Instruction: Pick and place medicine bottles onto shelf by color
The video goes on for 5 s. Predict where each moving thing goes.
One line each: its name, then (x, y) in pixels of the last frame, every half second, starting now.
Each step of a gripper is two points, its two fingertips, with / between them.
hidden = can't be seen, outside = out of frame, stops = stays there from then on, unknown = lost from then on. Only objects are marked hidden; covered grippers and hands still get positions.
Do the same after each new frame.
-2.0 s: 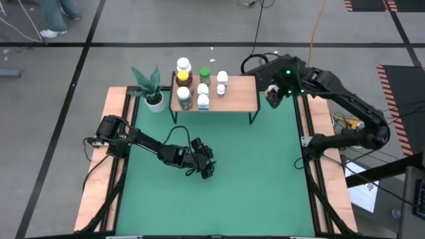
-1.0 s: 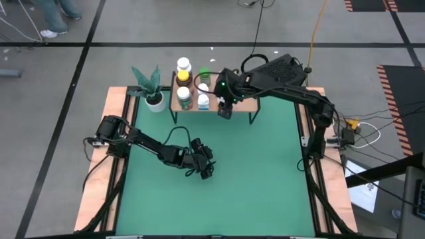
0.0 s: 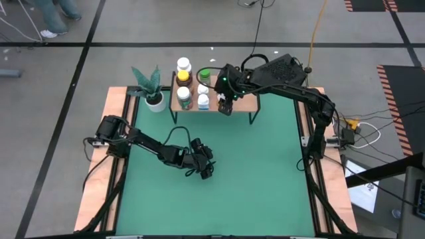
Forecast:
small pinkish-white bottle: hidden hidden hidden hidden (151, 149) (151, 149) (151, 149) (151, 149) (151, 149) (159, 153) (170, 158)
robot's left gripper: (212, 151)/(215, 161) (211, 151)/(215, 161) (207, 152)/(211, 163) (209, 153)/(214, 163) (227, 174)/(230, 186) (190, 173)/(197, 184) (163, 172)/(172, 180) (147, 166)/(157, 171) (146, 156)/(156, 159) (146, 148)/(157, 150) (153, 147)/(158, 149)
robot's right gripper: (219, 102)/(222, 94) (218, 103)/(222, 92) (233, 112)/(237, 100) (236, 147)/(236, 134) (248, 170)/(244, 157) stops

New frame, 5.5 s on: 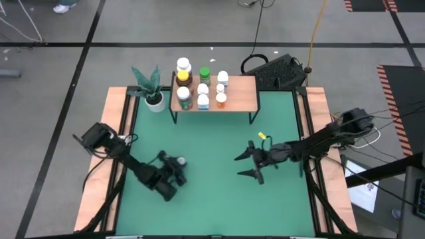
small pinkish-white bottle: (181, 163) (198, 170) (215, 177) (218, 177) (218, 175) (227, 153) hidden hidden hidden hidden hidden
robot's left gripper: (180, 157)/(185, 162) (214, 169)/(215, 176) (222, 174)/(222, 181) (221, 174)/(222, 182) (215, 170)/(217, 179) (212, 166)/(216, 179) (213, 159)/(218, 170) (212, 162)/(216, 173) (212, 161)/(217, 173) (212, 161)/(216, 173) (211, 158)/(215, 168)
robot's right gripper: (237, 172)/(235, 160) (221, 178)/(218, 166) (216, 182)/(214, 170) (216, 180)/(215, 173) (219, 179)/(218, 172) (228, 157)/(228, 150) (241, 99)/(243, 93) (239, 93)/(241, 87) (239, 94)/(241, 88) (238, 94)/(241, 85) (247, 99)/(250, 88)

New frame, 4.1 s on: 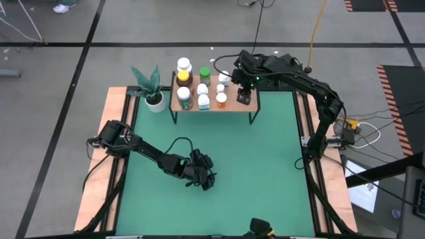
robot's left gripper: (212, 161)/(217, 173) (211, 160)/(217, 172) (210, 158)/(214, 166) (199, 160)/(199, 160) (178, 149)/(178, 149) (170, 146)/(170, 147) (172, 133)/(172, 133) (173, 135)/(173, 135) (172, 133)/(172, 133) (170, 142)/(170, 143) (171, 142)/(171, 142)
robot's right gripper: (239, 94)/(241, 87) (239, 93)/(242, 83) (248, 106)/(250, 95) (251, 153)/(249, 141) (265, 149)/(264, 143) (271, 145)/(271, 144) (279, 145)/(279, 145) (275, 156)/(275, 156) (269, 153)/(269, 153) stops

